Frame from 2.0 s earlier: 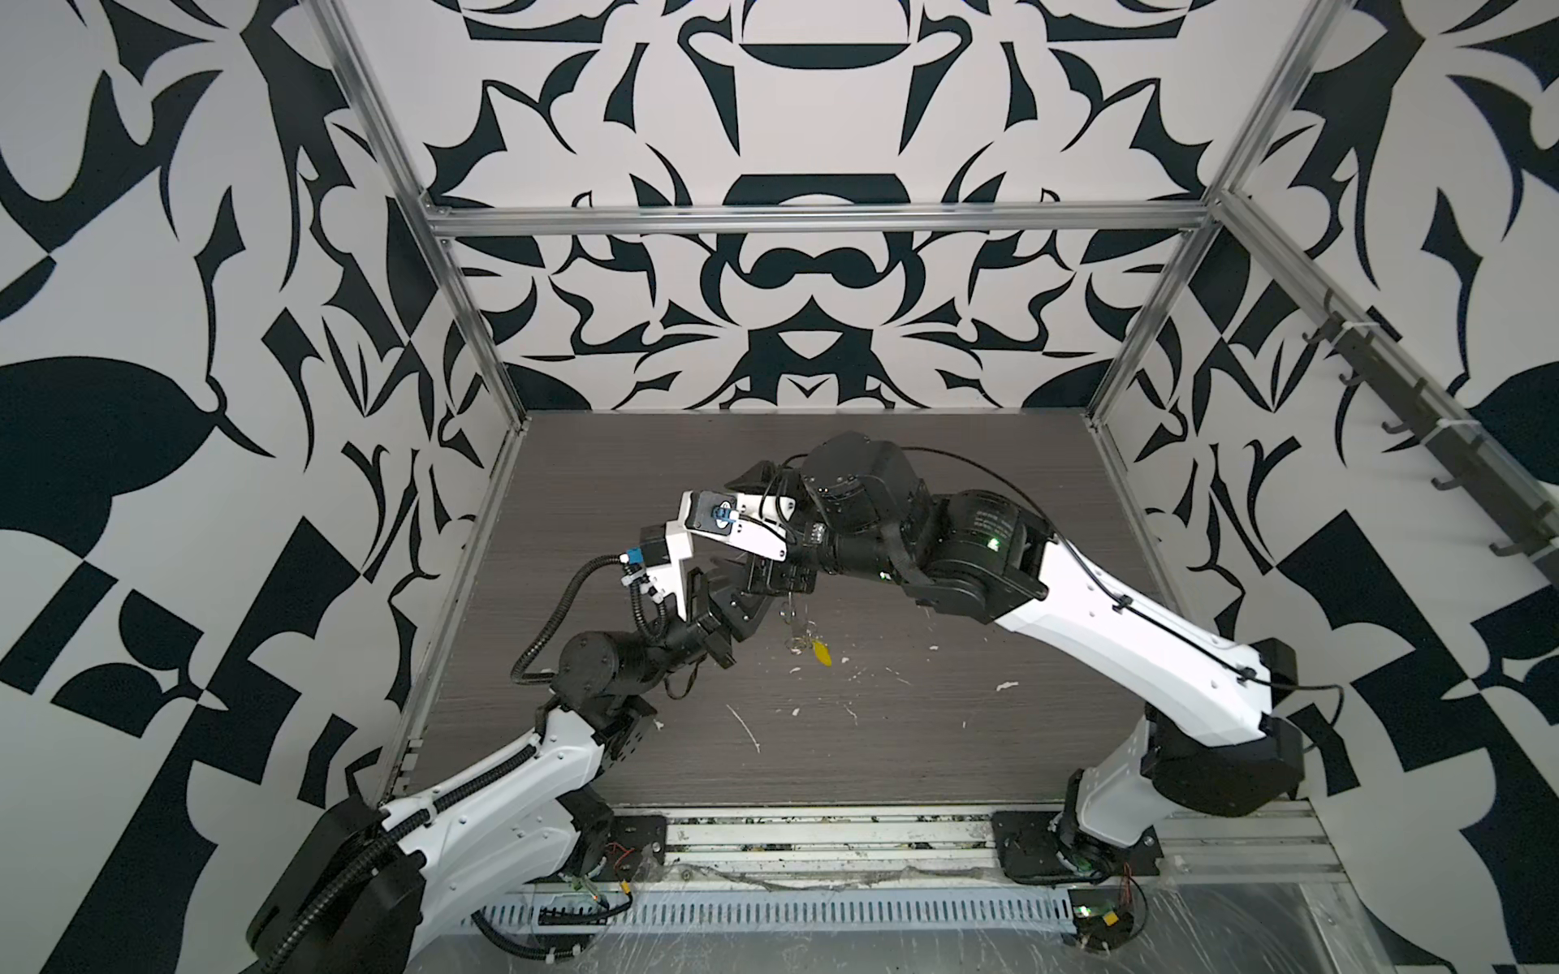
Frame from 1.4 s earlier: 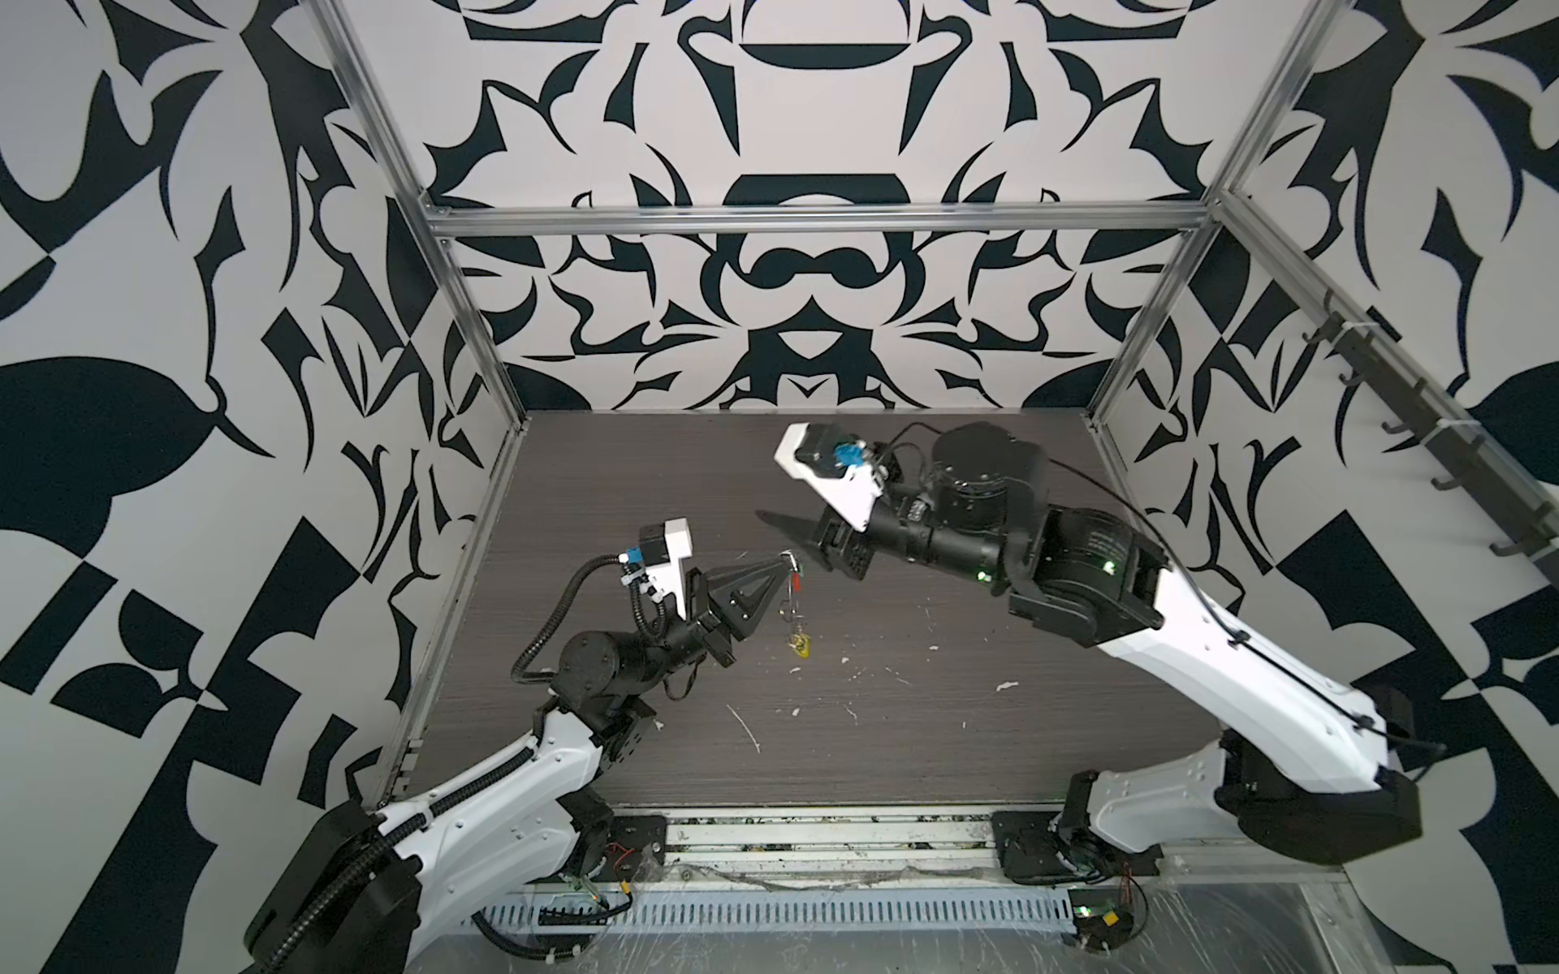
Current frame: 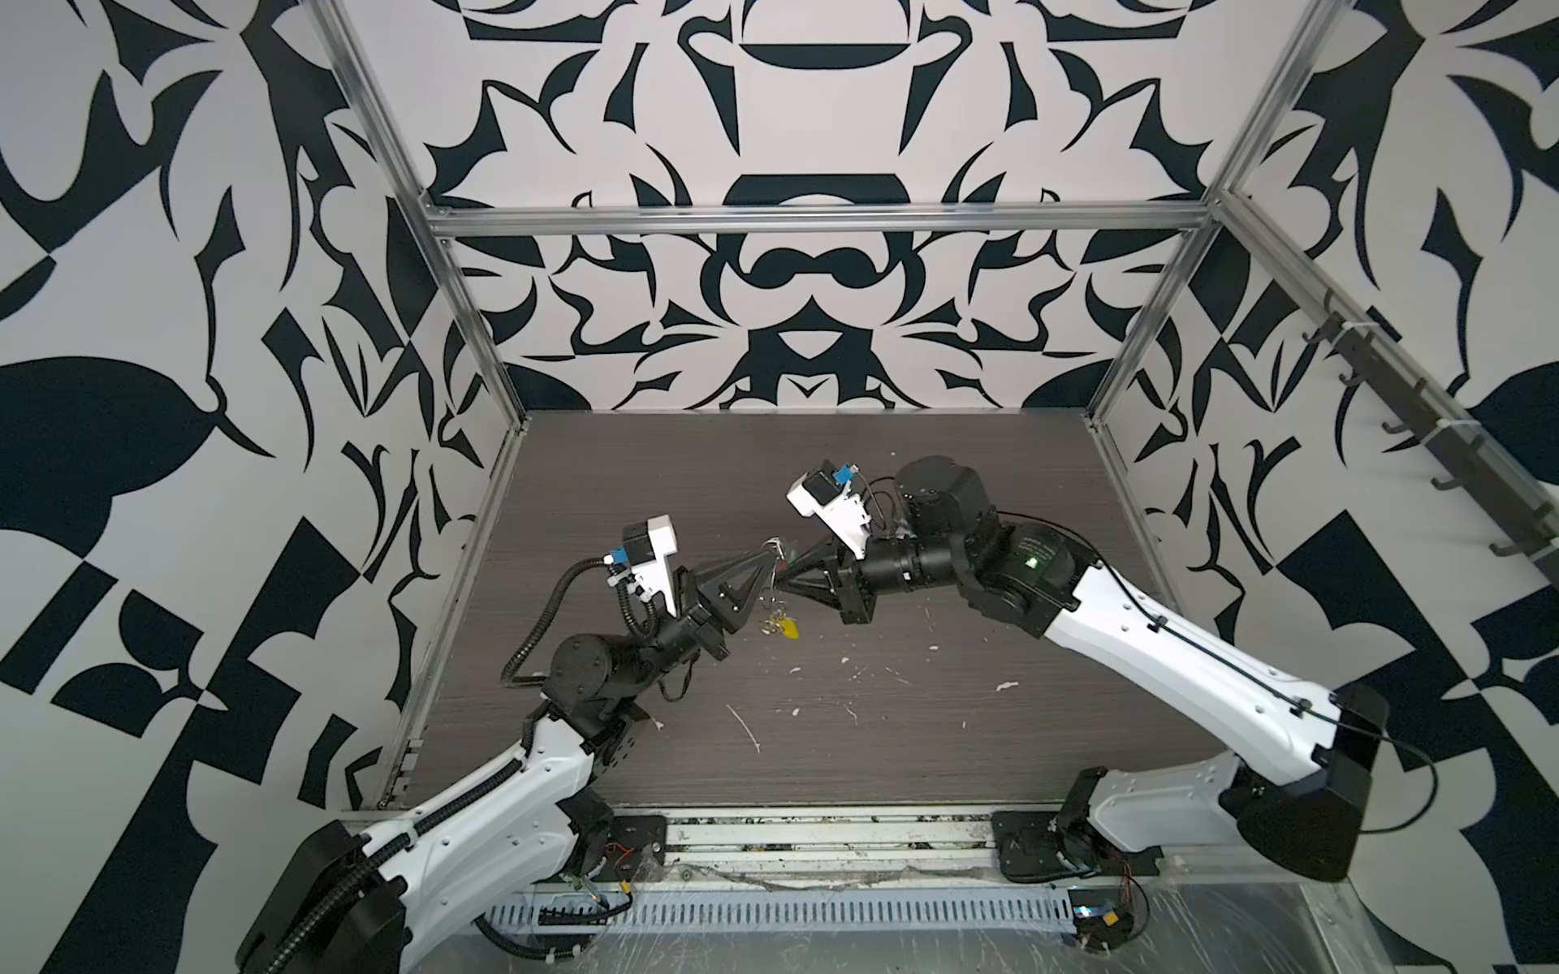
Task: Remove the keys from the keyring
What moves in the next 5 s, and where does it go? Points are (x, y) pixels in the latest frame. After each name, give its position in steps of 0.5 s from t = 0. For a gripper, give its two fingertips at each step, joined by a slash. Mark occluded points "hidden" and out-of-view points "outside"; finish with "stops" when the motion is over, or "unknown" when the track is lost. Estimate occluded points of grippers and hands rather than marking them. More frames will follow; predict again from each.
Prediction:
metal keyring with coloured keys: (779, 592) (779, 575) (769, 585) (780, 586) (770, 575) (755, 561) (746, 551) stops
robot's left gripper: (768, 551)/(768, 551) (767, 552)/(767, 552) (772, 552)/(772, 552) (768, 549)/(768, 549) (760, 544)/(760, 544) (759, 535)/(759, 535) (732, 511)/(732, 511) stops
robot's right gripper: (777, 582)/(778, 579) (776, 559)/(777, 557) (767, 548)/(769, 544) (772, 546)/(776, 537) (793, 553)/(800, 538) (784, 529)/(792, 521) (774, 526)/(781, 523) (754, 521)/(761, 519) (744, 502)/(751, 500) stops

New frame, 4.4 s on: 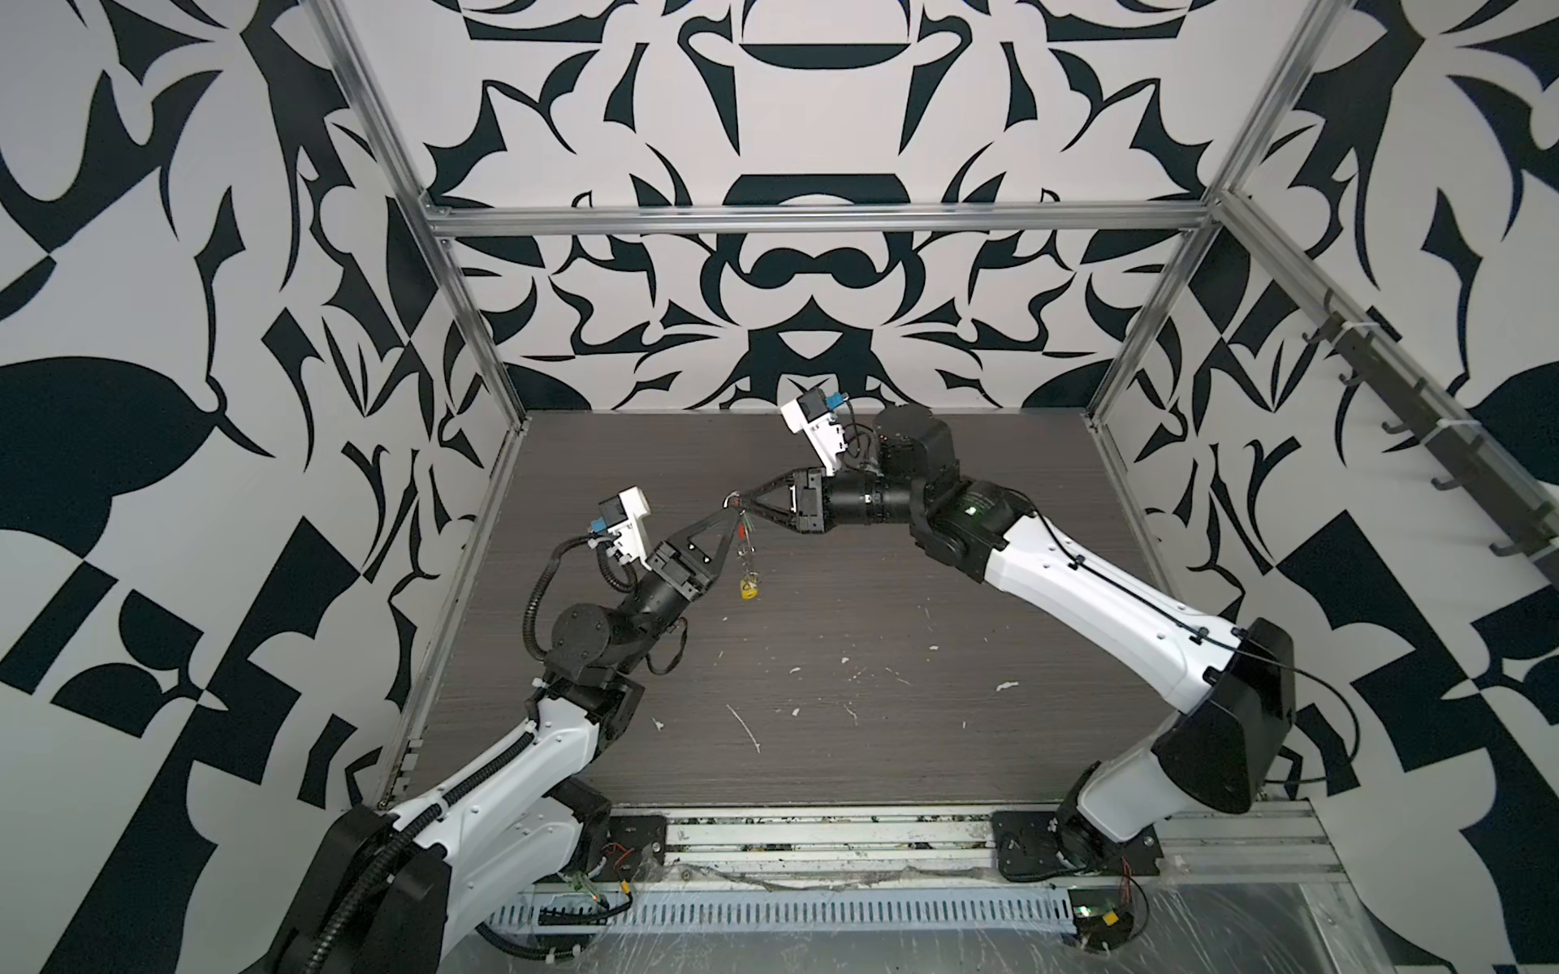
metal keyring with coloured keys: (745, 545) (745, 543) (745, 541) (745, 543) (744, 542) (761, 550) (782, 575) (784, 604) (776, 612) (796, 598) (797, 590)
robot's left gripper: (732, 509)/(732, 509) (733, 508)/(733, 508) (733, 508)/(733, 508) (732, 507)/(732, 507) (732, 507)/(732, 507) (727, 515)/(724, 515) (726, 532)/(740, 535) (744, 540)/(764, 544) (762, 529)/(783, 532) (792, 540)/(803, 546) (800, 563)/(811, 572)
robot's right gripper: (740, 502)/(746, 500) (739, 498)/(743, 496) (739, 496)/(740, 496) (737, 497)/(738, 496) (736, 497)/(736, 497) (749, 508)/(749, 508) (793, 526)/(794, 526) (796, 550)/(796, 549) (794, 560)/(794, 560) (798, 550)/(798, 550) (796, 542)/(796, 541)

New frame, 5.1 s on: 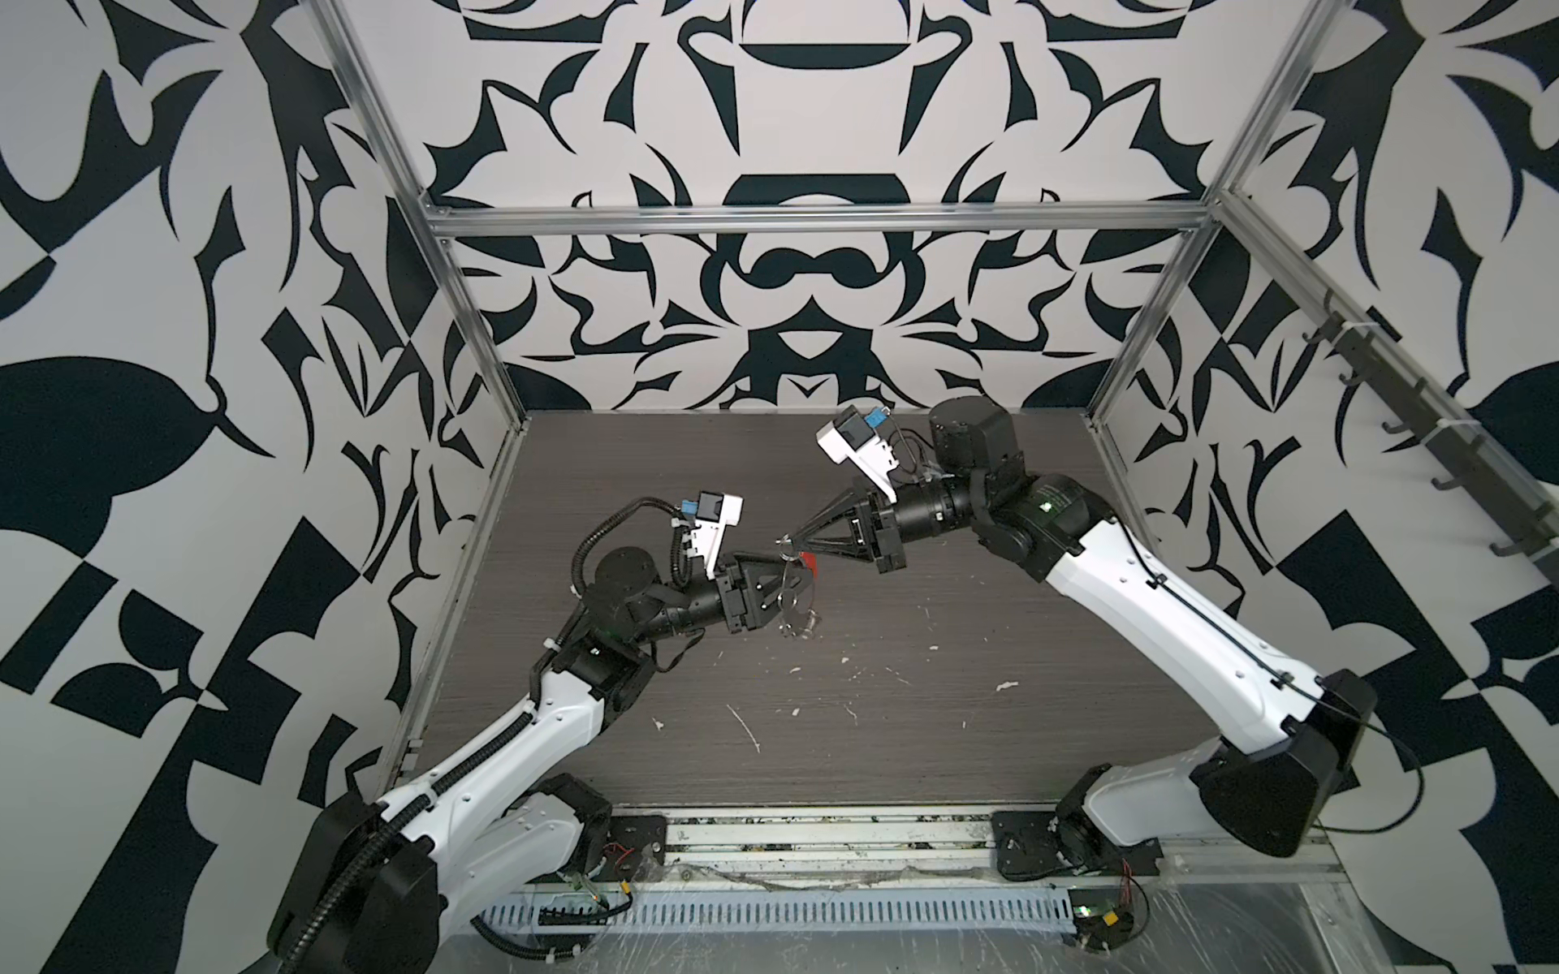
metal keyring with coloured keys: (796, 589) (806, 601) (801, 588) (799, 575) (792, 565) (786, 555) (801, 562) (787, 575) (801, 611) (800, 598) (799, 587)
robot's left gripper: (800, 564)/(811, 574) (808, 573)/(817, 583) (809, 572)/(816, 585) (796, 561)/(812, 569) (773, 555)/(800, 564) (760, 562)/(789, 571) (746, 567)/(773, 575) (737, 543)/(768, 559) (770, 541)/(792, 565) (782, 545)/(796, 568) (786, 548)/(795, 563)
robot's right gripper: (795, 541)/(795, 540) (789, 517)/(789, 516) (778, 504)/(779, 503) (774, 507)/(774, 507) (776, 508)/(776, 508) (780, 506)/(780, 505) (793, 509)/(793, 509) (801, 538)/(801, 538) stops

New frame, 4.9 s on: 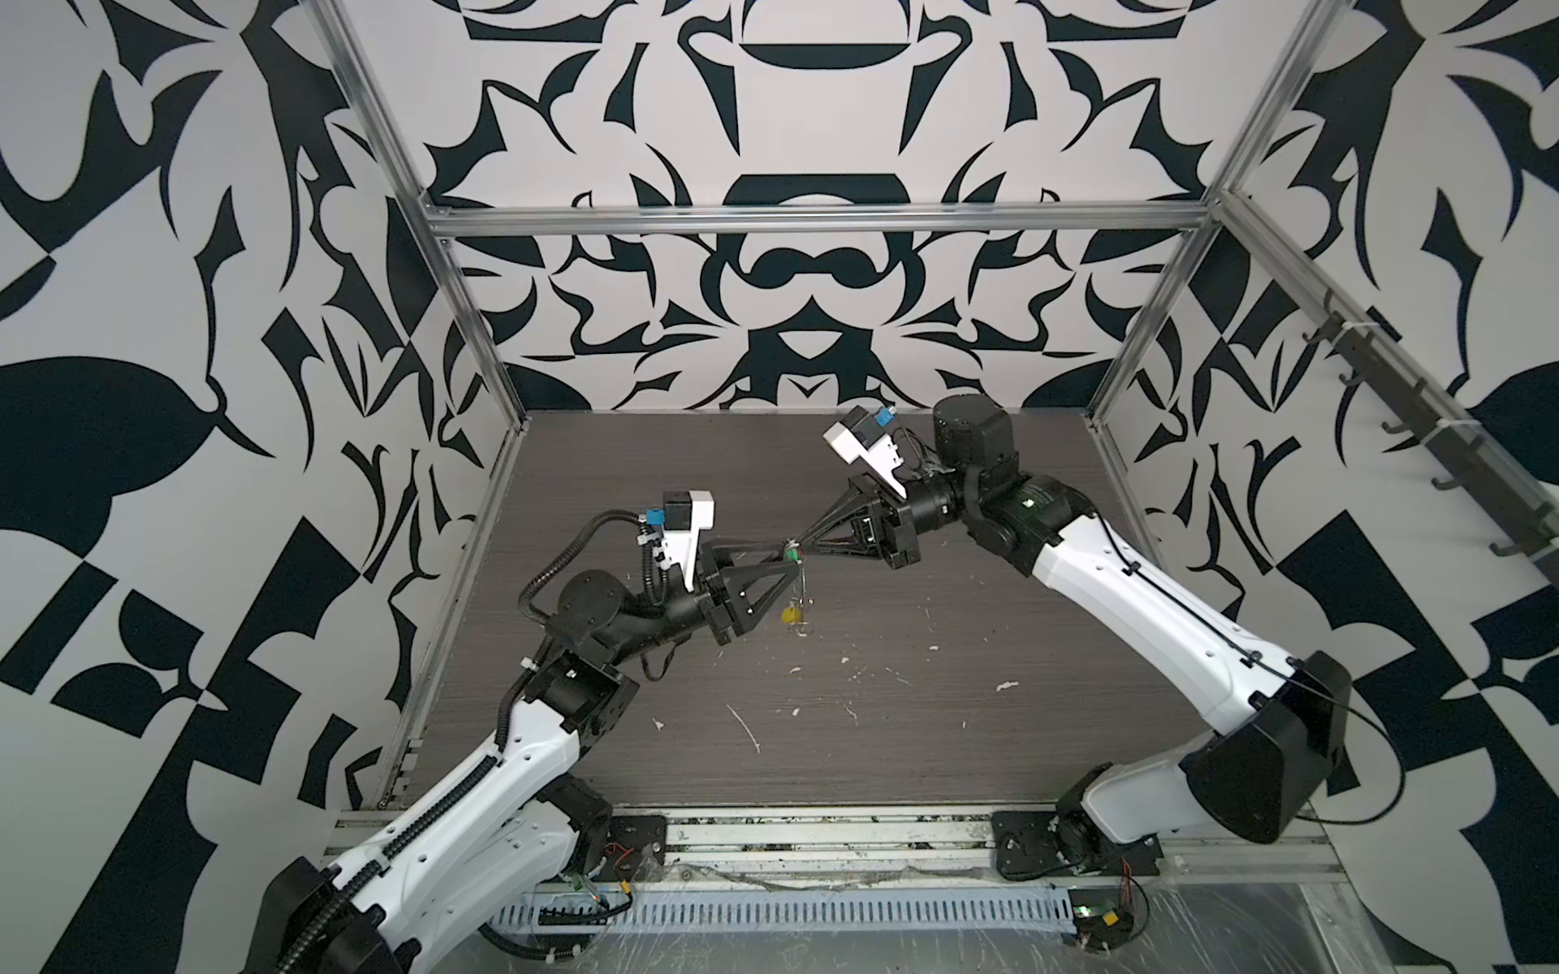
robot's left gripper: (785, 546)/(795, 565) (785, 546)/(796, 564) (788, 546)/(798, 562) (786, 550)/(789, 557) (771, 553)/(771, 553) (756, 558)/(756, 558) stops
robot's right gripper: (803, 547)/(802, 546) (802, 545)/(802, 545) (803, 542)/(802, 542) (803, 542)/(803, 542) (802, 533)/(801, 533) (792, 523)/(792, 523) stops

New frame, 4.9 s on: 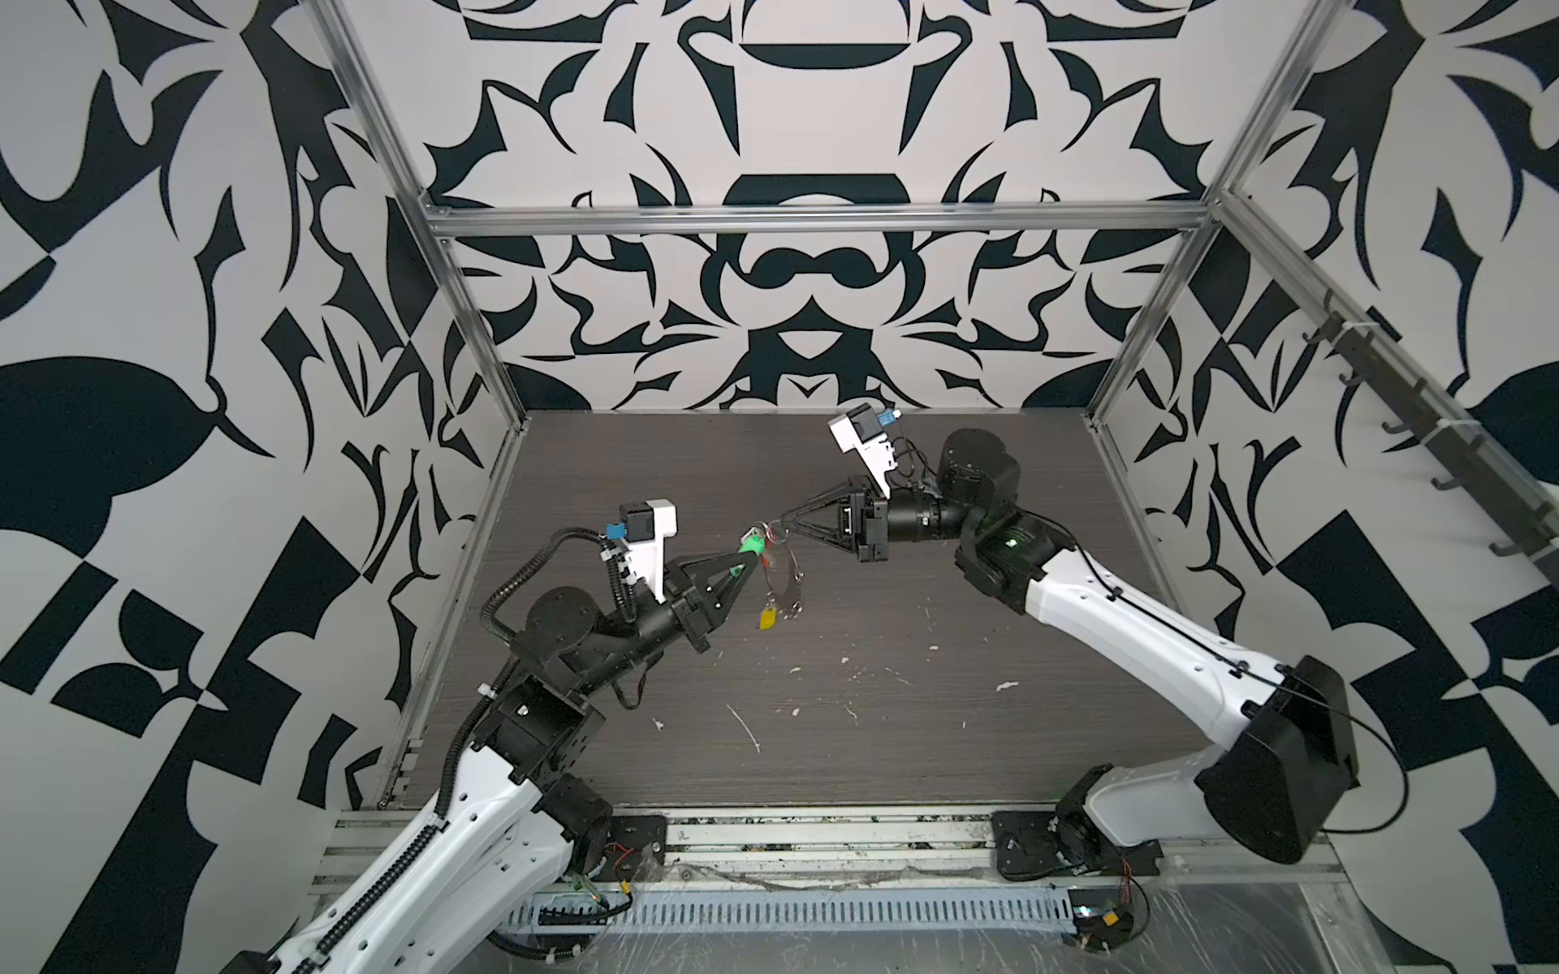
metal keyring with coloured keys: (777, 570) (777, 565) (779, 565) (782, 567) (784, 567) (784, 569) (800, 567) (820, 566) (813, 561) (790, 560) (778, 562)
robot's left gripper: (750, 552)/(753, 555) (751, 549)/(760, 556) (740, 545)/(758, 560) (757, 530)/(774, 548) (762, 530)/(777, 548) (768, 525)/(778, 536) (771, 528)/(776, 534) (772, 530)/(773, 531) (769, 530)/(769, 530) (751, 528)/(751, 528) (743, 530)/(743, 530)
robot's right gripper: (786, 518)/(786, 518) (784, 513)/(784, 513) (790, 523)/(790, 523) (788, 527)/(788, 526) (787, 528)/(787, 527) (785, 530)/(785, 530) (785, 530)/(785, 530) (784, 526)/(784, 526) (785, 525)/(785, 518) (819, 517)/(833, 501) (792, 515)/(804, 501)

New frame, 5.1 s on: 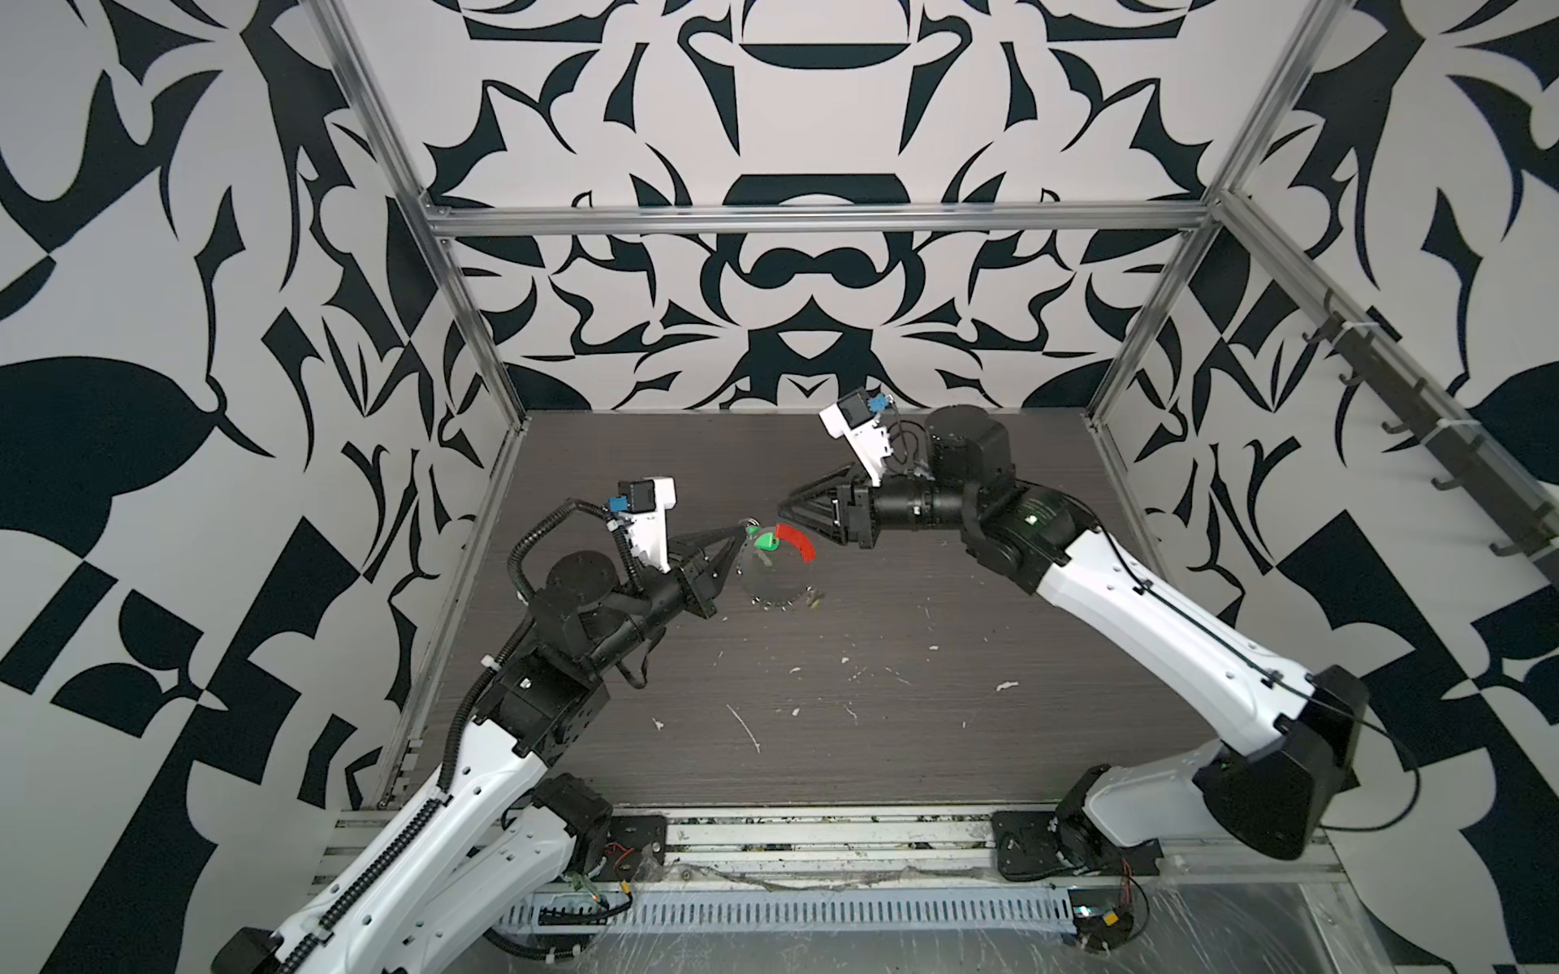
robot's left gripper: (741, 530)/(742, 530) (737, 530)/(737, 530) (736, 530)/(736, 530) (727, 531)/(740, 533) (707, 530)/(736, 538) (734, 535)/(763, 555) (754, 532)/(781, 557) (765, 535)/(780, 551) (767, 536)/(776, 546) (765, 541)/(766, 542) (752, 549)/(753, 550)
robot's right gripper: (780, 509)/(789, 498) (743, 528)/(750, 519) (739, 528)/(744, 523) (743, 524)/(743, 524) (775, 515)/(775, 515) (786, 527)/(786, 527) (786, 531)/(786, 531) stops

